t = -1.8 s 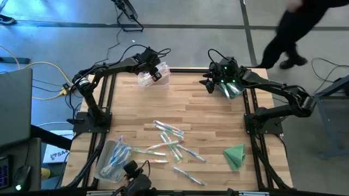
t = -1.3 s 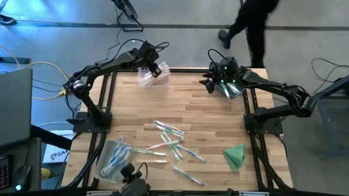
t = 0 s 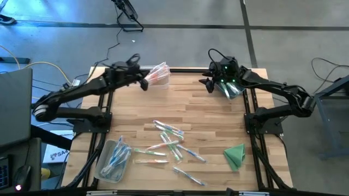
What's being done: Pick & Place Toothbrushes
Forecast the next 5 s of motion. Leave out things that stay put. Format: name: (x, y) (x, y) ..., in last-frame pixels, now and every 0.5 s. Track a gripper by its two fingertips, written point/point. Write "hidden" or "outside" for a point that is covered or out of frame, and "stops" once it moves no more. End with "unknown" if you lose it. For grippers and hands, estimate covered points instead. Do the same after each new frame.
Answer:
robot's left gripper: (150, 71)/(150, 71) (144, 76)/(144, 76) (146, 84)/(146, 84) (148, 86)/(148, 86) (140, 88)/(140, 88) (139, 92)/(139, 92) stops
robot's right gripper: (199, 81)/(202, 75) (197, 79)/(200, 73) (196, 80)/(198, 74) (195, 78)/(197, 72) (191, 81)/(194, 74) (183, 93)/(183, 86) (182, 109)/(181, 102) (180, 127)/(179, 120) (178, 134)/(178, 128) (179, 133)/(179, 128) (181, 131)/(181, 126)

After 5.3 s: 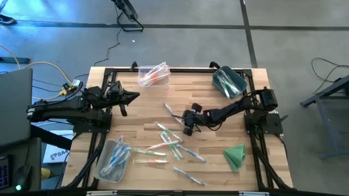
wrapped blue toothbrush: (174, 115) (175, 113) (175, 113) (174, 113) (173, 113) (172, 107) (171, 90) (170, 73) (168, 76) (167, 81) (166, 82)
robot's left gripper: (140, 94)/(140, 94) (140, 94)/(140, 94) (140, 94)/(140, 94) (140, 94)/(140, 94) (140, 94)/(140, 94) (140, 94)/(140, 94) (141, 92)/(141, 92) (148, 83)/(149, 87) (155, 81)/(156, 84) (160, 78)/(162, 81) (165, 78)/(167, 81)
robot's right gripper: (182, 121)/(183, 118) (179, 118)/(180, 115) (177, 121)/(179, 115) (177, 123)/(180, 117) (179, 120)/(180, 118) (180, 116)/(180, 115) (183, 94)/(183, 94) (181, 83)/(181, 83) (179, 86)/(179, 85) (179, 89)/(179, 88) (179, 90)/(179, 90)

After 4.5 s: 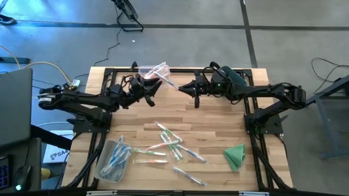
wrapped blue toothbrush: (167, 81) (166, 82) (166, 83) (166, 83) (164, 84) (153, 92) (152, 103) (151, 108) (141, 126) (129, 146) (120, 157)
robot's left gripper: (160, 78)/(162, 81) (165, 78)/(167, 81) (166, 79)/(167, 80) (167, 80)/(167, 80) (163, 78)/(163, 79) (151, 87)/(151, 87) (151, 95)/(151, 95) (151, 99)/(151, 99) (150, 116)/(150, 116) (132, 137)/(132, 137) (118, 148)/(119, 148)
robot's right gripper: (179, 89)/(179, 88) (179, 90)/(179, 90) (179, 90)/(179, 90) (179, 92)/(179, 87) (192, 85)/(193, 74) (196, 77)/(199, 69) (190, 83)/(193, 76) (188, 82)/(192, 76) stops

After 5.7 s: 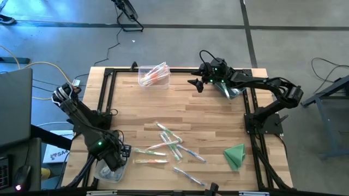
robot's left gripper: (116, 151)/(117, 151) (114, 149)/(116, 150) (111, 152)/(118, 153) (117, 150)/(124, 150) (135, 132)/(140, 132) (139, 120)/(144, 121) (145, 110)/(150, 113) (154, 106)/(156, 111) (158, 108)/(159, 113) (163, 117)/(162, 123) (160, 122)/(159, 127)
robot's right gripper: (188, 80)/(191, 74) (188, 80)/(191, 74) (188, 81)/(191, 74) (188, 80)/(191, 73) (186, 78)/(190, 71) (186, 82)/(187, 74) (186, 82)/(188, 74) (191, 85)/(193, 77) (197, 88)/(199, 80) (199, 92)/(201, 84) (199, 92)/(201, 84)

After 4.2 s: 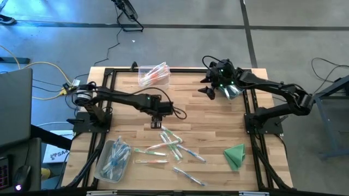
wrapped green toothbrush: (170, 132) (170, 132) (170, 131) (171, 131) (169, 130) (167, 119) (169, 106) (174, 106) (173, 88) (172, 80) (172, 80)
robot's left gripper: (160, 110)/(160, 116) (163, 121)/(162, 127) (161, 122)/(160, 128) (163, 125)/(162, 130) (162, 127)/(162, 128) (156, 119)/(156, 120) (166, 108)/(166, 109) (170, 110)/(171, 110) (169, 99)/(169, 99) (171, 88)/(171, 88) (172, 88)/(172, 88)
robot's right gripper: (198, 90)/(200, 82) (199, 92)/(201, 84) (199, 90)/(202, 82) (199, 90)/(202, 82) (200, 89)/(202, 82) (202, 91)/(204, 83) (207, 93)/(208, 85) (206, 94)/(208, 87) (203, 92)/(204, 84) (190, 87)/(188, 79) (174, 91)/(173, 83)

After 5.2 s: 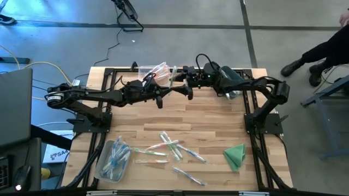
wrapped green toothbrush: (172, 81) (172, 81) (173, 81) (180, 76) (205, 71) (222, 79) (226, 83) (229, 85) stops
robot's right gripper: (171, 88)/(170, 80) (170, 81)/(169, 79) (170, 81)/(169, 80) (175, 76)/(175, 76) (204, 65)/(204, 65) (222, 70)/(223, 70) (222, 75)/(222, 75) (225, 78)/(226, 77) (223, 80)/(226, 75) (217, 79)/(220, 75) (200, 79)/(201, 75)

